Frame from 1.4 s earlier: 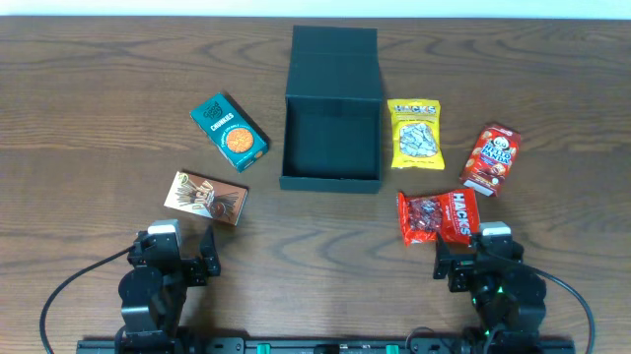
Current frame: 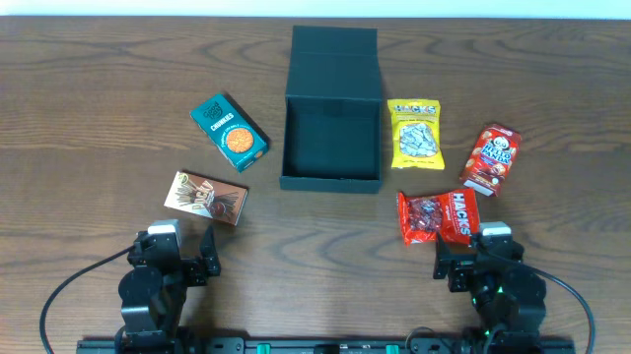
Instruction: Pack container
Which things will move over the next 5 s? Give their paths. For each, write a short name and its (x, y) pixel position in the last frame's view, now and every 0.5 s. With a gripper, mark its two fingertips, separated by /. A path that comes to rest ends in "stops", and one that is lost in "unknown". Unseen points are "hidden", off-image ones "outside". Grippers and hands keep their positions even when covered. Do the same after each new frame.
teal Chunkies cookie box: (229, 133) (229, 133) (229, 133) (229, 133) (229, 133) (229, 133) (229, 133) (229, 133) (229, 133) (228, 130) (239, 109)
robot's left gripper: (162, 232)/(210, 229) (202, 237)/(233, 226) (196, 212)/(220, 198) (182, 165)/(213, 136) (196, 121)/(227, 90) (204, 144)/(234, 116) (206, 141)/(239, 115) (213, 141)/(245, 116) (216, 148)/(249, 123) (218, 148)/(245, 126) (218, 106)/(249, 87)

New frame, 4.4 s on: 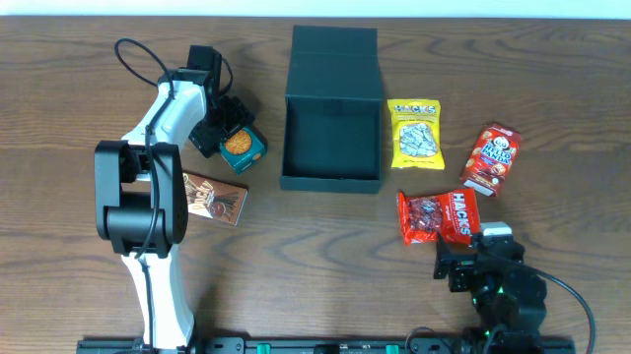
teal Chunkies cookie box: (229, 135) (226, 113) (293, 95) (325, 112) (333, 135) (332, 144) stops
robot's left gripper: (217, 149)/(245, 127) (214, 119)/(244, 100) (278, 89)/(314, 82) (313, 101)/(351, 103) (316, 117)/(354, 119) (324, 109)/(353, 112) (352, 118)/(353, 118) (357, 138)/(357, 138) (345, 149)/(346, 150) (342, 143)/(342, 143) (358, 134)/(359, 135)

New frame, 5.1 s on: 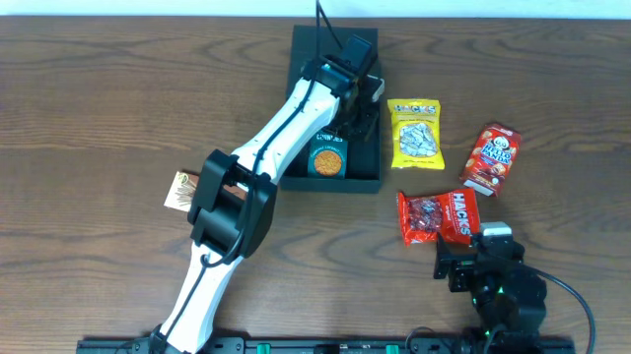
teal Chunkies cookie box: (329, 144) (329, 144) (312, 144) (307, 144) stops
robot's left gripper: (360, 137)/(361, 137) (353, 152)/(354, 152) (335, 147)/(336, 147) (328, 139)/(328, 139) (319, 89)/(320, 89) (193, 101)/(194, 101) (177, 154)/(178, 153) (203, 207)/(219, 179) (205, 221)/(222, 179) (208, 222)/(224, 181) (203, 214)/(219, 175)

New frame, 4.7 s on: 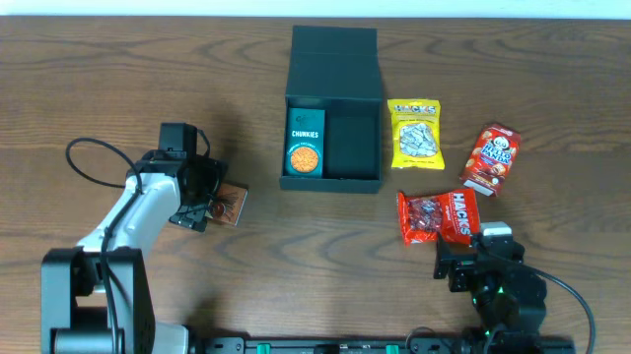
brown Pocky box: (206, 198) (210, 192) (211, 197) (211, 201) (211, 201) (211, 201) (211, 200) (215, 181) (236, 140) (279, 112) (322, 119)
robot's left gripper: (203, 217)/(218, 177) (204, 208)/(221, 170) (196, 209)/(220, 173) (188, 209)/(215, 175) (186, 207)/(215, 175) (193, 215)/(222, 183) (199, 214)/(224, 187) (200, 194)/(223, 171) (222, 135)/(248, 117) (274, 106)/(302, 96) (320, 110)/(349, 109)

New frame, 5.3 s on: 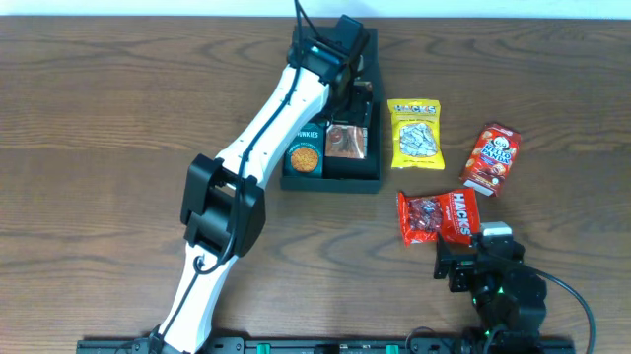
brown Pocky box: (348, 123) (347, 130) (347, 130) (346, 141) stops
robot's left gripper: (331, 117)/(364, 121) (326, 117)/(367, 124) (352, 76)/(353, 76) (351, 90)/(351, 90) (352, 90)/(353, 90) (320, 56)/(320, 56) (262, 46)/(263, 46) (238, 50)/(244, 50) (212, 47)/(243, 48) (202, 46)/(249, 47) (171, 44)/(219, 40)
robot's right gripper: (439, 233)/(491, 230) (439, 233)/(491, 230) (439, 233)/(491, 230) (439, 233)/(491, 230) (439, 233)/(491, 230) (439, 233)/(491, 230) (439, 233)/(491, 230) (440, 221)/(491, 219) (451, 196)/(467, 205) (486, 176)/(498, 193) (491, 108)/(519, 142)

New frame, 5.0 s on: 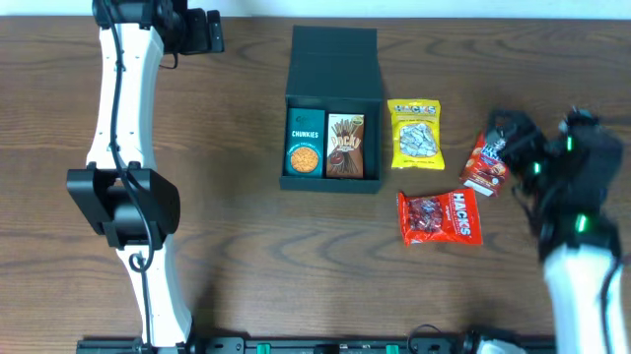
red Hello Panda box: (491, 159) (491, 159) (491, 159) (491, 159) (490, 159) (490, 158) (484, 134) (474, 96) (364, 93) (345, 110) (325, 124)
robot's left gripper: (171, 44)/(219, 40) (167, 41)/(214, 37) (169, 39)/(215, 35) (170, 37)/(216, 33) (170, 37)/(216, 32) (170, 37)/(216, 32) (170, 37)/(216, 32) (170, 37)/(216, 32) (154, 48)/(201, 42) (155, 52)/(201, 45) (155, 55)/(201, 49)
robot's right gripper: (491, 108)/(519, 142) (476, 129)/(508, 166) (487, 138)/(528, 165) (472, 147)/(512, 170) (467, 151)/(506, 172) (472, 152)/(503, 169) (472, 142)/(500, 158) (445, 86)/(475, 98) (341, 98)/(374, 100) (324, 116)/(357, 115) (299, 138)/(331, 138)

